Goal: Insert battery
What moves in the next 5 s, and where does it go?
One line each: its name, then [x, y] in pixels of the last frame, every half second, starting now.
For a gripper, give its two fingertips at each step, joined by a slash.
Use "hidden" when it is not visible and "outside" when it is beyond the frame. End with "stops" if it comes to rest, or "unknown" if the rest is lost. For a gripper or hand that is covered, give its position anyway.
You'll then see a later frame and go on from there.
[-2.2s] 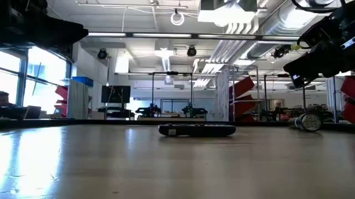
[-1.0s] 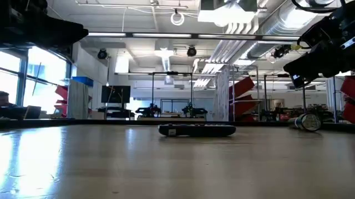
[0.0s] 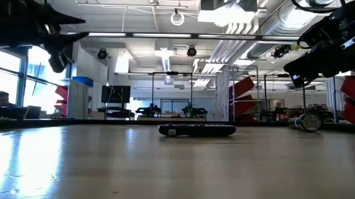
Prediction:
left gripper: [89, 33]/[86, 21] [100, 43]/[99, 34] [131, 64]/[130, 57] [161, 86]/[161, 81] [185, 107]/[186, 103] [187, 127]/[186, 121] [186, 135]/[185, 128] [184, 135]/[183, 129] [185, 131]/[186, 125] [186, 126]/[189, 122] [187, 126]/[190, 122]
right gripper: [283, 68]/[285, 67] [283, 68]/[285, 67] [283, 68]/[285, 67] [283, 68]/[285, 67] [283, 68]/[285, 67] [283, 68]/[285, 67] [283, 68]/[285, 67] [283, 68]/[285, 67] [282, 64]/[283, 63] [281, 61]/[282, 59] [263, 60]/[263, 58]

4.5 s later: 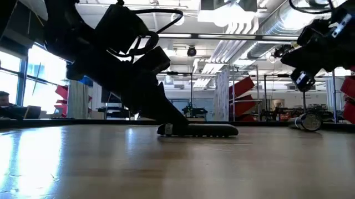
black battery cover: [216, 128] [216, 128] [216, 128] [216, 128] [218, 128] [221, 128] [222, 128] [238, 130] [261, 134] stops
left gripper: [186, 126]/[189, 122] [187, 126]/[190, 122] [186, 129]/[189, 124] [182, 132]/[186, 126] [176, 135]/[180, 129] [176, 135]/[179, 129] stops
right gripper: [281, 61]/[282, 59] [263, 60]/[263, 58] [230, 84]/[231, 82] [201, 112]/[202, 110] [200, 122]/[201, 121] [208, 116]/[209, 114] [221, 113]/[221, 110] [238, 120]/[238, 118] [252, 115]/[251, 113] outside outside

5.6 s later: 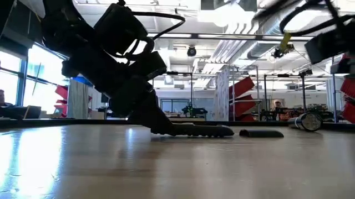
clear plastic container: hidden [335, 123] [285, 122] [221, 121] [191, 121] [191, 121] [191, 121] [191, 121] [202, 121] [208, 121] [208, 121]
right gripper: outside [294, 124]/[290, 123] [257, 123]/[254, 122] [199, 124]/[197, 123] [176, 107]/[174, 106] [181, 110]/[179, 109] [188, 114]/[185, 113] [204, 121]/[201, 119] [220, 122]/[218, 121] [205, 122]/[203, 121] [205, 123]/[203, 122]

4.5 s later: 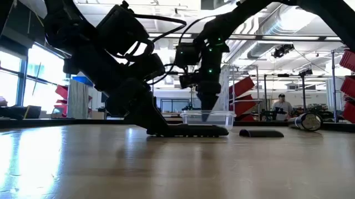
small cylindrical battery: hidden hidden hidden hidden [202, 97] [199, 94] [197, 114] [198, 123] hidden hidden hidden
right gripper: [205, 122]/[203, 121] [205, 123]/[203, 122] [204, 125]/[202, 123] [204, 126]/[202, 125] [198, 95]/[195, 94] [193, 91]/[190, 89] [191, 110]/[189, 108] [194, 121]/[193, 119] [197, 117]/[196, 116] [199, 103]/[198, 102] [203, 96]/[201, 95]

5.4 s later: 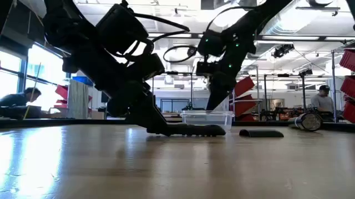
small cylindrical battery: hidden hidden hidden hidden hidden hidden hidden hidden [206, 83] [204, 89] [202, 98]
right gripper: [209, 113]/[206, 112] [214, 113]/[211, 112] [213, 122]/[210, 121] [213, 123]/[210, 122] [217, 124]/[215, 123] [218, 125]/[216, 124] [217, 126]/[214, 125] [215, 127]/[212, 126] [207, 100]/[204, 98] [199, 85]/[197, 84] [196, 92]/[194, 90]

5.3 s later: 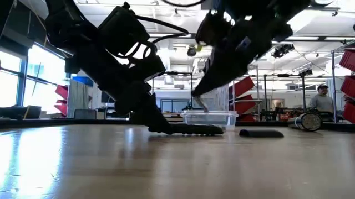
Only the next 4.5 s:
small cylindrical battery: [201, 103] [197, 114] [199, 123] [198, 124] [198, 124] [197, 123] [197, 123] [196, 126] hidden hidden
right gripper: [194, 96]/[192, 94] [190, 109]/[189, 107] [192, 121]/[190, 119] [192, 123]/[190, 121] [195, 125]/[193, 123] [207, 117]/[205, 114] [185, 116]/[183, 113] [194, 125]/[192, 123] [209, 117]/[207, 115] [241, 97]/[240, 96]

